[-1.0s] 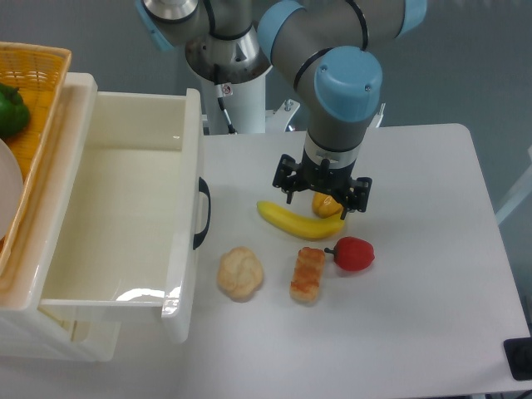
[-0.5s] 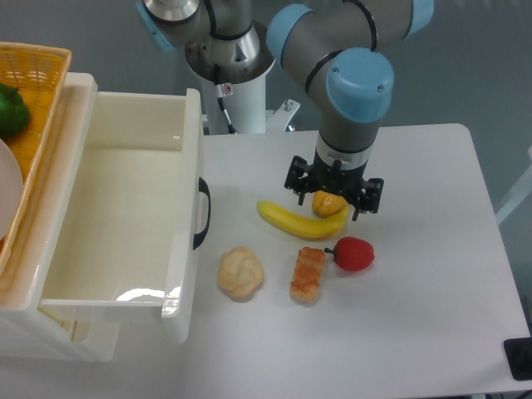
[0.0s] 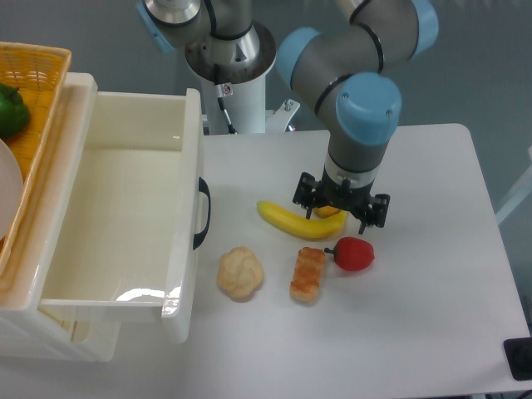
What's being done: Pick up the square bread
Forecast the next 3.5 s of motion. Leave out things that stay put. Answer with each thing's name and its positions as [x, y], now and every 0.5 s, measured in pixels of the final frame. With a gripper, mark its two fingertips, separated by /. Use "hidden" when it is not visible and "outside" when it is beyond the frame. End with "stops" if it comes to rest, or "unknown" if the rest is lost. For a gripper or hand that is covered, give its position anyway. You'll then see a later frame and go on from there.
gripper: [360, 228]/[312, 214] [358, 243]/[312, 228] [344, 261]/[301, 247] [341, 271]/[299, 256] [336, 273]/[295, 258] [329, 274]/[289, 260] [315, 273]/[301, 268] [315, 275]/[315, 275]

